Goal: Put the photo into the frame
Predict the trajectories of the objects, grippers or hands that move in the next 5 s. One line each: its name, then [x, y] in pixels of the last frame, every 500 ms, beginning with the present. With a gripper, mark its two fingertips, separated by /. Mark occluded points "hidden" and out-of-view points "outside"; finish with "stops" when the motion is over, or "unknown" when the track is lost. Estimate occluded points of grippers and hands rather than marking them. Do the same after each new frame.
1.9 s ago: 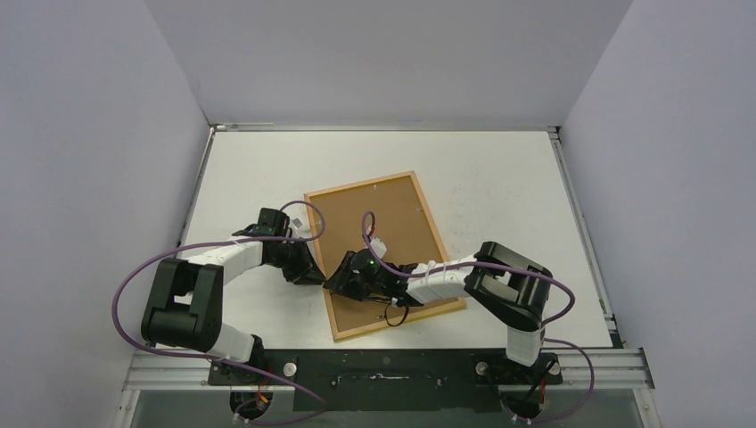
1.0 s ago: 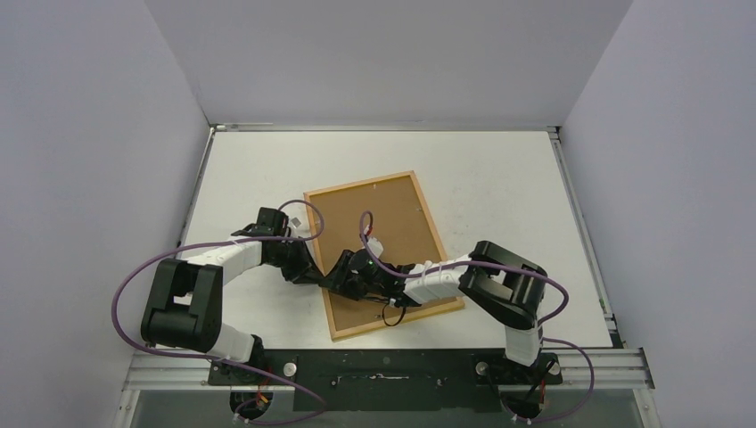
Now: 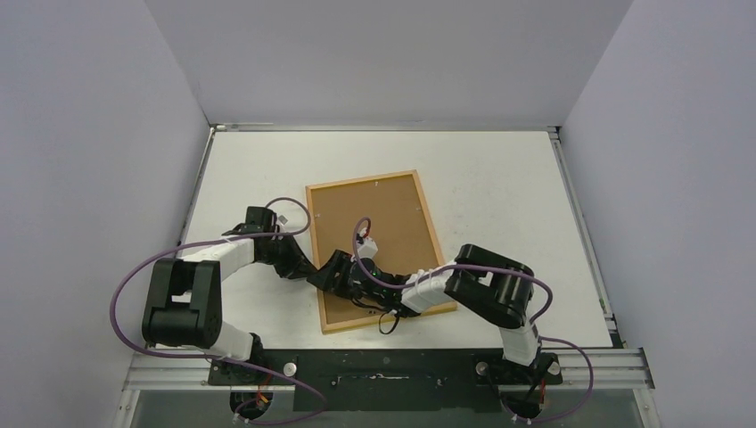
robot's left gripper: [317, 274]/[318, 273] [307, 266]/[319, 257] [308, 297]/[325, 287] [319, 300]/[324, 297] [322, 299]/[325, 297] [323, 299]/[326, 297] [324, 299]/[327, 297] [324, 299]/[327, 297] [293, 249]/[303, 240] [264, 259]/[277, 245] [267, 272]/[280, 257]
robot's right gripper: [308, 280]/[322, 284] [346, 260]/[367, 261] [367, 293]/[387, 291] [356, 307]/[370, 304] [355, 310]/[368, 307] [357, 314]/[369, 311] [356, 316]/[368, 314] [361, 311]/[374, 308] [350, 254]/[366, 252] [321, 245]/[334, 243] [312, 259]/[323, 256]

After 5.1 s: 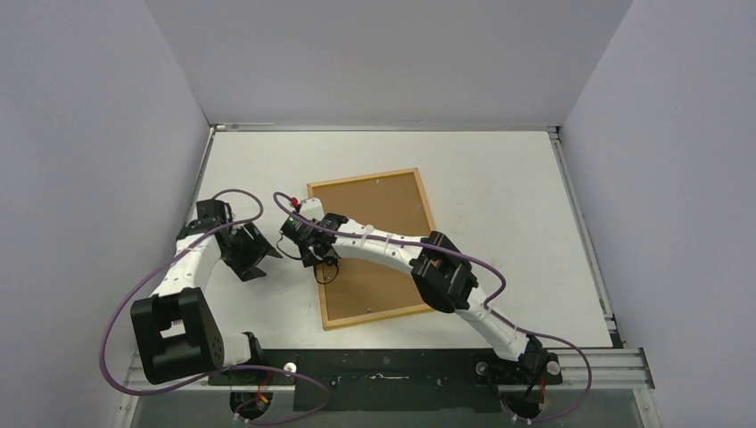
yellow wooden picture frame with photo: [377, 245] [377, 245] [377, 245] [373, 242] [373, 231] [377, 227] [378, 221] [368, 207] [357, 191] [357, 184] [375, 192]
robot's left gripper: [268, 272]/[280, 258] [271, 274]/[283, 260] [273, 274]/[285, 259] [284, 272]/[294, 257] [296, 266]/[302, 250] [319, 256]/[324, 243] [325, 249]/[328, 245] [316, 229]/[319, 227] [299, 184]/[303, 183] [329, 173]/[333, 175] [345, 184]/[350, 188]
robot's right gripper: [313, 260]/[322, 257] [312, 263]/[319, 260] [315, 263]/[318, 262] [313, 258]/[317, 257] [312, 225]/[316, 225] [316, 222]/[320, 222] [316, 216]/[320, 217] [311, 196]/[332, 200] [384, 132]/[410, 146] [387, 141]/[413, 158] [399, 136]/[420, 159]

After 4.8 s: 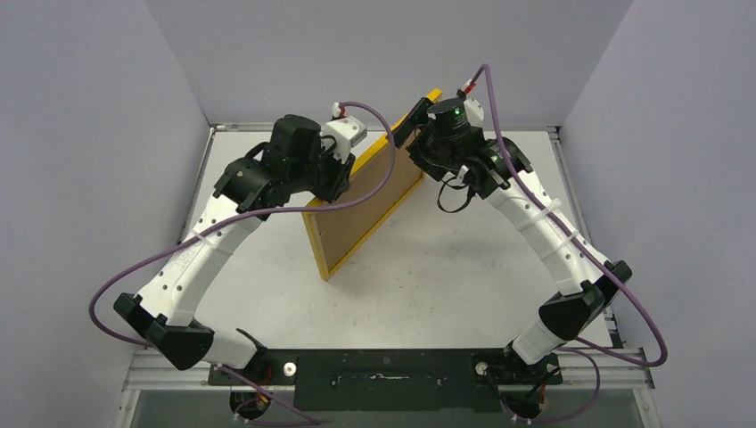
yellow wooden picture frame with photo: [370, 189] [384, 196] [392, 199] [392, 200] [385, 201] [360, 210] [344, 226] [344, 236] [345, 241] stops
robot's left gripper: [343, 181]/[347, 184] [359, 199]/[363, 204] [366, 204]/[369, 210] [366, 200]/[376, 216] [387, 205]/[407, 238] [343, 186]/[369, 201] [285, 217]/[311, 208] [278, 233]/[302, 219] [278, 267]/[304, 249] [303, 306]/[331, 294] [311, 318]/[339, 307]
robot's right gripper: [390, 137]/[415, 159] [405, 149]/[425, 172] [401, 180]/[415, 197] [403, 186]/[408, 193] [411, 191]/[415, 196] [391, 202]/[395, 205] [382, 220]/[386, 224] [381, 234]/[395, 241] [404, 227]/[428, 233] [402, 170]/[425, 178] [384, 163]/[403, 170]

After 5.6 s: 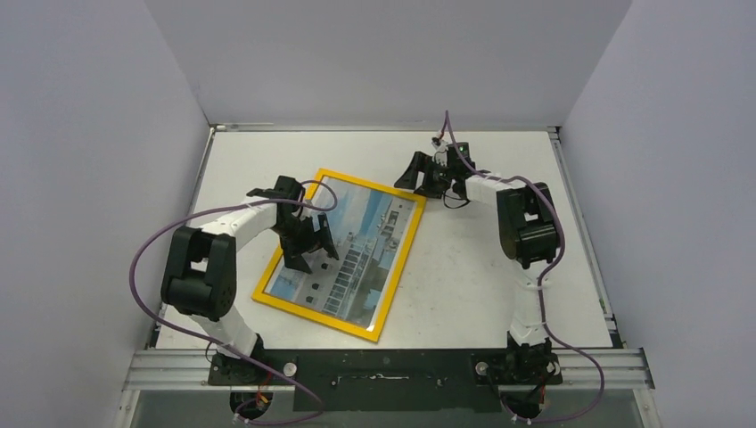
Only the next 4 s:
yellow wooden picture frame with photo: [345, 252] [340, 266] [337, 267] [337, 267] [340, 263] [359, 238] [376, 236] stops
robot's left gripper: [314, 271]/[337, 259] [311, 240]/[333, 230] [258, 245]/[284, 230] [257, 246]/[283, 230] [259, 244]/[284, 228] [260, 242]/[286, 225] [261, 238]/[286, 221] [252, 222]/[282, 206] [233, 211]/[269, 199]
robot's right gripper: [395, 186]/[412, 192] [403, 206]/[421, 213] [392, 203]/[413, 199] [384, 214]/[397, 206] [393, 210]/[398, 207] [428, 210]/[434, 209] [448, 237]/[456, 238] [456, 198]/[487, 207] [525, 190]/[567, 209]

